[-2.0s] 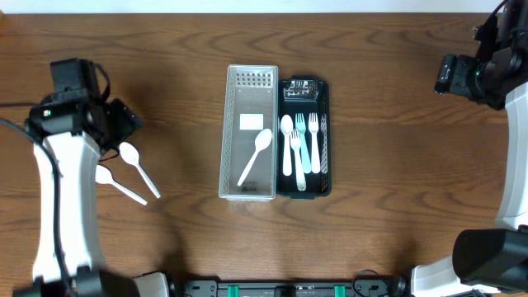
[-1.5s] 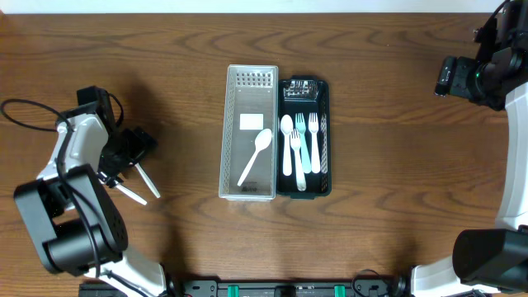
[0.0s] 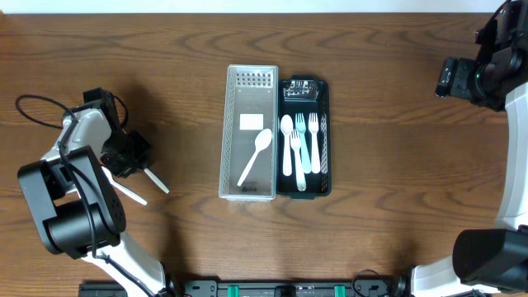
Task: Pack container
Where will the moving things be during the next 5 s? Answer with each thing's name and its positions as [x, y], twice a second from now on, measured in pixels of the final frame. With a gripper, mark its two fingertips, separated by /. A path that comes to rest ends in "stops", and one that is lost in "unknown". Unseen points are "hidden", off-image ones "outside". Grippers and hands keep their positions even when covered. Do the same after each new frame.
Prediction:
white plastic spoon: [145, 168] [192, 126] [212, 136] [232, 147] [243, 153] stops
white plastic spoon: [119, 185] [119, 185] [119, 185] [119, 185] [119, 185] [119, 185] [119, 185] [122, 183] [128, 181] [197, 136] [242, 145]
robot's left gripper: [144, 167]/[145, 167] [188, 115]/[189, 115] [251, 138]/[253, 138] [223, 133]/[244, 135] [80, 138]/[107, 115] [101, 187]/[120, 164] [109, 190]/[128, 168] [118, 181]/[124, 174] [125, 183]/[125, 182] [190, 113]/[191, 112] [249, 139]/[250, 139]

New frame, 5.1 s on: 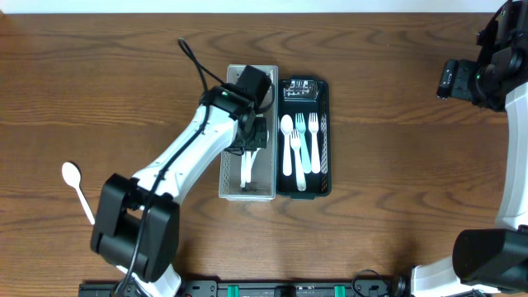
white plastic spoon: [78, 191] [78, 191] [78, 191] [78, 191] [78, 191] [78, 191] [79, 191] [85, 188] [99, 181] [140, 138] [231, 138]
robot's left gripper: [248, 143]/[251, 144] [194, 123]/[208, 121] [46, 162]/[62, 144] [65, 185]/[81, 168] [67, 193]/[85, 175] [73, 196]/[91, 178] [78, 194]/[91, 179] [86, 186]/[87, 185] [96, 190]/[97, 189] [142, 117]/[143, 117] [242, 133]/[243, 133]

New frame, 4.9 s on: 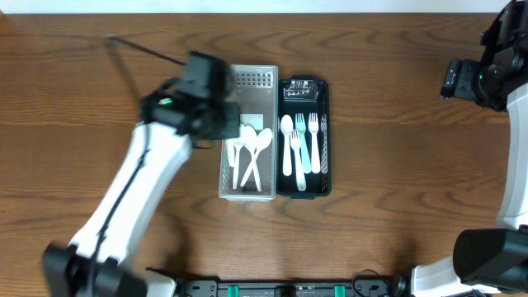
white plastic spoon: [229, 134] [240, 154] [245, 163] stops
robot's left gripper: [232, 124]/[233, 124] [233, 144]/[251, 148] [163, 72]/[211, 74] [91, 31]/[139, 19] [88, 72]/[137, 59] [135, 150]/[182, 146] [146, 150]/[192, 152] [152, 171]/[195, 174] [154, 187]/[196, 189] stops
robot's right gripper: [448, 86]/[492, 97] [448, 86]/[492, 97] [446, 70]/[491, 81] [380, 11]/[425, 11] [386, 52]/[435, 44] [390, 157]/[437, 153] [388, 172]/[434, 171] [387, 177]/[433, 175] [385, 184]/[431, 181] [380, 168]/[426, 163] [380, 168]/[425, 163]

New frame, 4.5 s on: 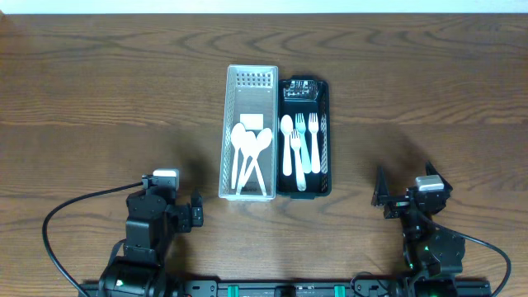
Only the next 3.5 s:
robot's left gripper: [154, 187]/[196, 190] [154, 187]/[196, 190] [154, 187]/[196, 190] [129, 194]/[174, 190] [129, 169]/[174, 166] stops

